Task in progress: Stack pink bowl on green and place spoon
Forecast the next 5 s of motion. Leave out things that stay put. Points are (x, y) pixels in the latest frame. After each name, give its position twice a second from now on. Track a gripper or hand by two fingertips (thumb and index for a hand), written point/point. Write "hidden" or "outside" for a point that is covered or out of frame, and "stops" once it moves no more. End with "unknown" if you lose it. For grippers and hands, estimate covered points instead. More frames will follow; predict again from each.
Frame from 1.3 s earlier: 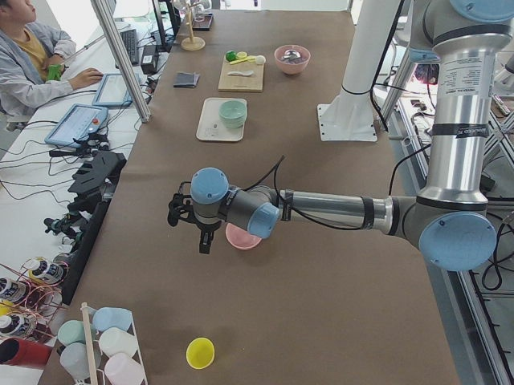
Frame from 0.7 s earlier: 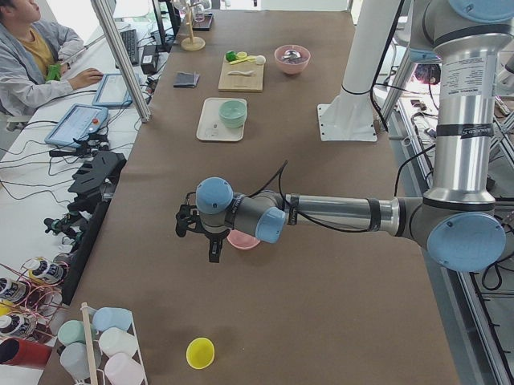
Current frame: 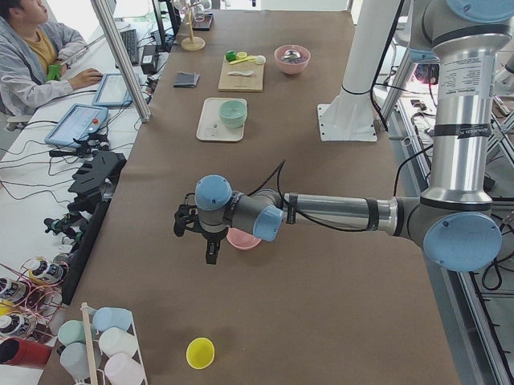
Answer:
small pink bowl: (243, 236) (243, 236) (243, 236) (243, 236) (243, 236) (237, 215) (227, 187) (226, 119) (231, 102) (234, 98) (232, 102)
left gripper: (211, 264)/(212, 260) (211, 264)/(212, 260) (212, 264)/(213, 260) (220, 263)/(221, 259) (227, 262)/(228, 258) (222, 237)/(224, 233) (211, 203)/(214, 200) (219, 131)/(221, 128) (227, 112)/(229, 110) (230, 107)/(231, 105) (226, 111)/(228, 109)
right gripper: outside outside outside outside (247, 23)/(243, 18) (248, 28)/(243, 22) (248, 34)/(243, 29) (252, 53)/(247, 49) (244, 59)/(240, 55) (238, 61)/(234, 57) (237, 66)/(233, 62)

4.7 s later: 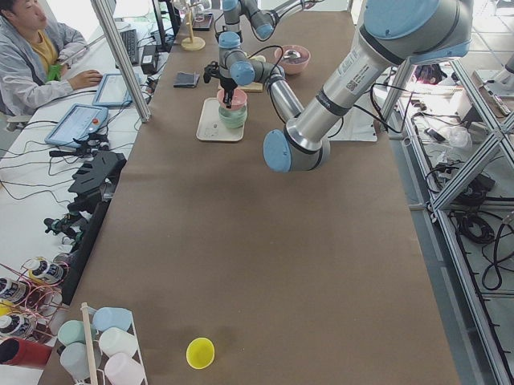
small pink bowl: (232, 99) (232, 105) (232, 109) (232, 109) (232, 109) hidden hidden hidden hidden (232, 109) (232, 109)
left gripper: (227, 107)/(229, 105) (225, 114)/(227, 111) (223, 120)/(225, 117) (223, 124)/(225, 121) (222, 128)/(224, 125) (211, 154)/(208, 149) (207, 162)/(204, 157) (209, 179)/(206, 174) (214, 199)/(210, 194) (218, 212)/(214, 208) (220, 218)/(216, 214)
right gripper: (237, 62)/(233, 58) (236, 69)/(233, 65) (236, 73)/(233, 70) (234, 70)/(232, 67) (233, 67)/(230, 65) (228, 70)/(225, 68) (229, 82)/(226, 80) (232, 66)/(229, 64) (236, 41)/(233, 37) (238, 25)/(236, 21) (240, 22)/(237, 18)
hand on the right: (89, 74)/(101, 75) (89, 74)/(101, 75) (89, 74)/(101, 75) (89, 74)/(101, 75) (89, 74)/(101, 75) (89, 74)/(101, 75) (89, 74)/(101, 75) (89, 74)/(101, 75) (89, 74)/(101, 75) (79, 67)/(88, 66) (57, 53)/(59, 47)

